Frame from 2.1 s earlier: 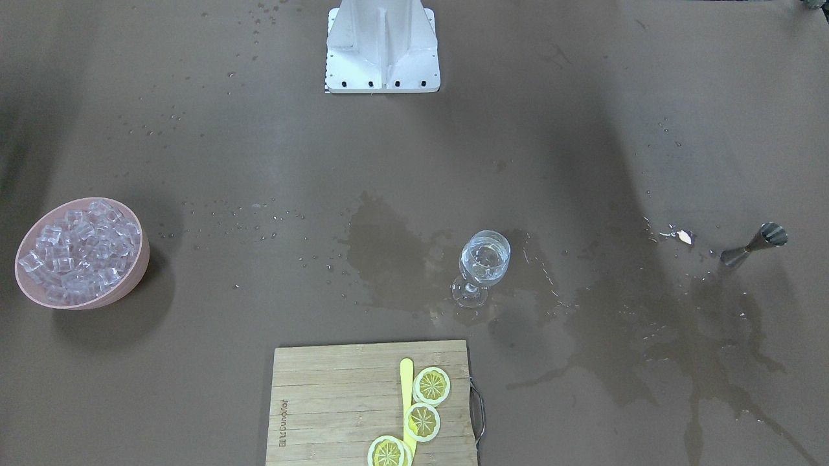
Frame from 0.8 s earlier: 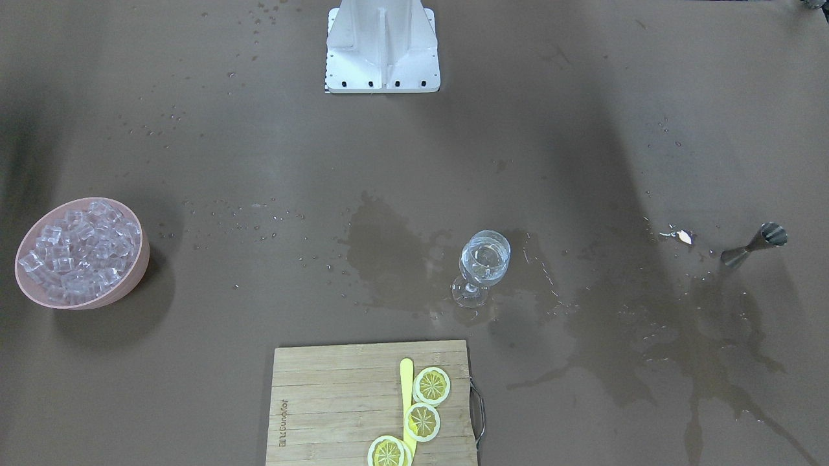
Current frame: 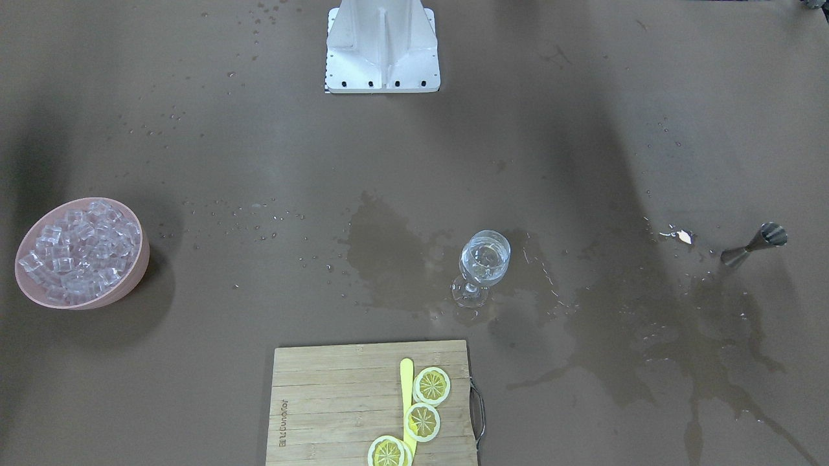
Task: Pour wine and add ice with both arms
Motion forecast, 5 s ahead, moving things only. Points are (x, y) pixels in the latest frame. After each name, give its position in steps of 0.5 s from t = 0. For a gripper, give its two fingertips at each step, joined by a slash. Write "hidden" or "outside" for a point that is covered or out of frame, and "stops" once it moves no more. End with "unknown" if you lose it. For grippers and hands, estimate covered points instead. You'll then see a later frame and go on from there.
robot's right gripper: outside outside (28, 280)/outside (81, 282)/(42, 275) (95, 268)/(65, 264) (115, 257)/(86, 253) (123, 249)/(93, 245) (121, 247)/(102, 245) (122, 248)/(112, 247) (110, 250)/(100, 249) (92, 250)/(82, 248)

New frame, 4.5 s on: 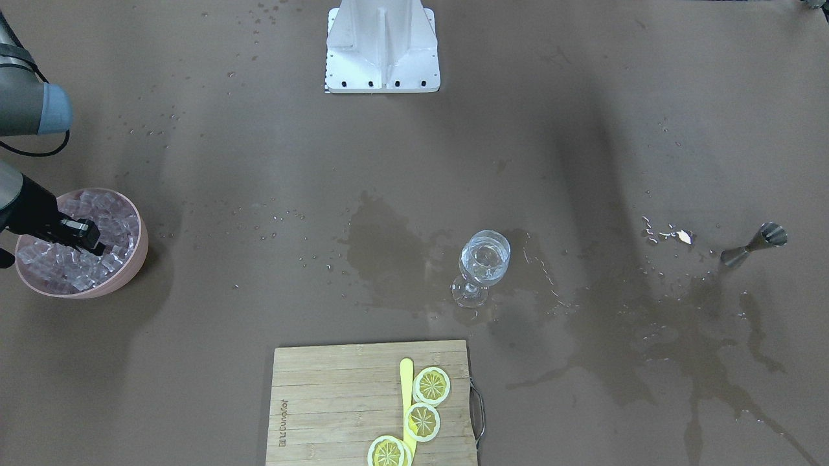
robot's right gripper: (107, 251)/(97, 250) (91, 250)/(81, 248) (89, 250)/(79, 248) (89, 250)/(79, 248) (90, 250)/(80, 248) (90, 250)/(79, 248) (89, 250)/(81, 248) (89, 250)/(84, 249) (103, 251)/(81, 247) stops

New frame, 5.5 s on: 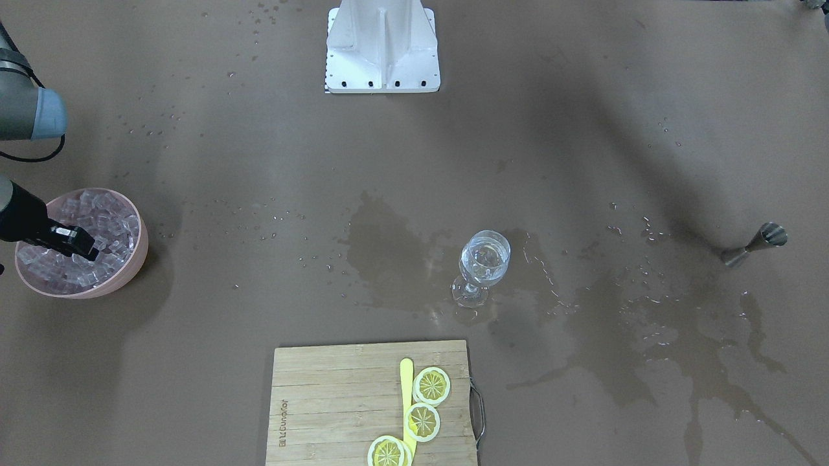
clear ice cube: (93, 252) (93, 252) (93, 253) (83, 254) (74, 255) (51, 261) (38, 265) hidden hidden hidden hidden
robot's left gripper: outside outside outside outside/(806, 184) (828, 195)/(789, 196) (816, 205)/(776, 209) (798, 211)/(758, 216) (782, 222)/(741, 227) (775, 231)/(734, 237) (774, 238)/(735, 243) (776, 242)/(739, 249)
robot's right gripper: (101, 255)/(80, 251) (106, 253)/(86, 250) (106, 252)/(92, 249) (108, 250)/(98, 249) (91, 252)/(80, 250) (68, 260)/(57, 258) (44, 266)/(32, 264) (24, 270)/(11, 268) (17, 268)/(2, 267) (6, 266)/outside outside

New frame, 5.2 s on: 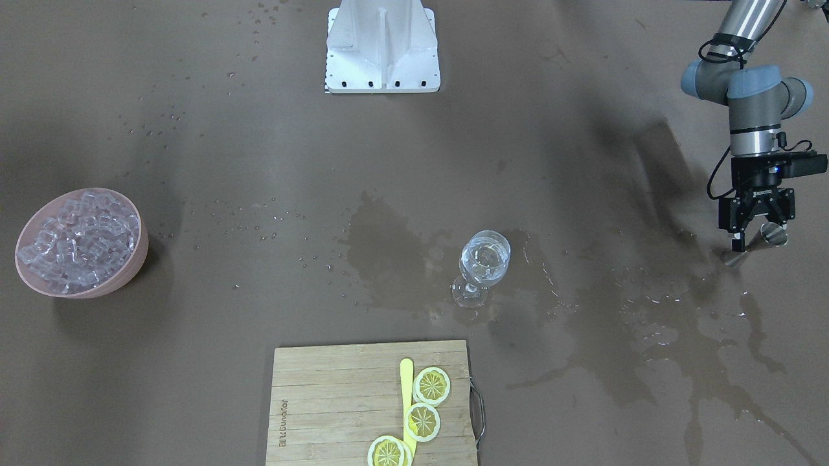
clear ice cube: hidden hidden (6, 264) (20, 262) (39, 260) (48, 260) (77, 257) (106, 254) (124, 252) (142, 253) (162, 262)
steel jigger: (755, 245) (755, 245) (755, 245) (755, 245) (756, 246) (759, 248) (763, 240) (760, 233) (708, 234) (660, 233) (636, 227)
robot's left gripper: (775, 245)/(739, 252) (769, 253)/(736, 260) (766, 256)/(737, 262) (771, 259)/(748, 264) (764, 265)/(748, 268) (761, 267)/(751, 269) (767, 265)/(757, 267) (765, 253)/(753, 255) (714, 250)/(701, 251) (662, 266)/(647, 267) (637, 266)/(622, 267)
robot's right gripper: outside outside (26, 255)/(10, 256) (58, 255)/(41, 256) (63, 252)/(47, 253) (77, 255)/(60, 256) (106, 254)/(90, 254) (127, 251)/(111, 252) (151, 247)/(135, 248) (163, 247)/(147, 246) (176, 262)/(160, 262)

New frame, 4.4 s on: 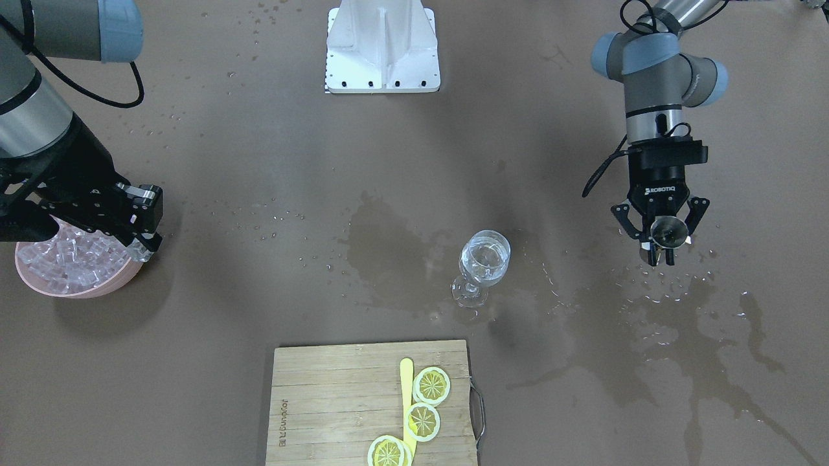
clear ice cube: (139, 251) (158, 261) (178, 270) (198, 279) (238, 267) (272, 257) (289, 252) (306, 246) (325, 242) (343, 242) (348, 241)
steel jigger: (665, 234) (640, 228) (616, 222) (591, 216) (572, 220) (559, 224) (557, 228) (555, 233) (553, 236) (551, 236) (545, 236)
robot's left gripper: (669, 264)/(655, 265) (639, 267)/(624, 268) (627, 256)/(613, 258) (601, 246)/(588, 248) (587, 245)/(574, 247) (571, 249)/(558, 252) (566, 257)/(553, 260) (570, 258)/(558, 261) (575, 258)/(563, 261) (570, 257)/(558, 260) (564, 256)/(553, 260)
robot's right gripper: (162, 246)/(146, 246) (173, 258)/(157, 258) (196, 276)/(180, 275) (241, 270)/(225, 268) (272, 260)/(256, 259) (290, 254)/(275, 253) (311, 246)/(296, 245) (325, 242)/(310, 242) (341, 241)/(325, 240) (358, 240)/(343, 240) (363, 239)/(348, 238)

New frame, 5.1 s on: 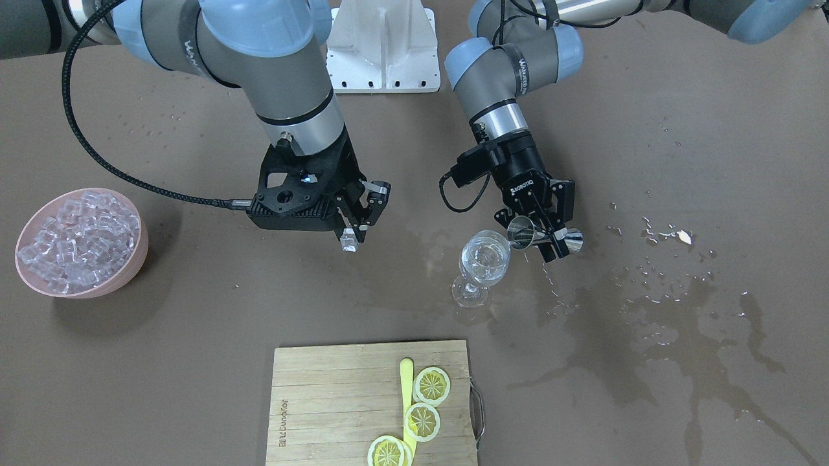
clear ice cube: (348, 241) (350, 241) (352, 241) (352, 241) (353, 241) (354, 241) (355, 242) (355, 243) (358, 243) (365, 242) (414, 251)
steel jigger: (544, 236) (544, 236) (544, 236) (543, 236) (543, 235) (543, 235) (544, 234) (540, 234) (562, 231) (605, 226) (693, 235)
robot's left gripper: (564, 256)/(553, 259) (561, 255)/(550, 258) (563, 254)/(553, 257) (565, 253)/(556, 256) (563, 253)/(554, 256) (565, 253)/(556, 256) (567, 252)/(558, 255) (563, 252)/(554, 255) (563, 251)/(554, 254) (627, 245)/(615, 250) (702, 260)/(687, 262)
robot's right gripper: (363, 239)/(348, 238) (365, 239)/(350, 238) (367, 239)/(352, 239) (367, 240)/(352, 239) (367, 239)/(352, 239) (367, 240)/(352, 239) (368, 240)/(353, 239) (370, 241)/(355, 241) (370, 241)/(355, 241) (378, 241)/(362, 240) (426, 251)/(410, 250)

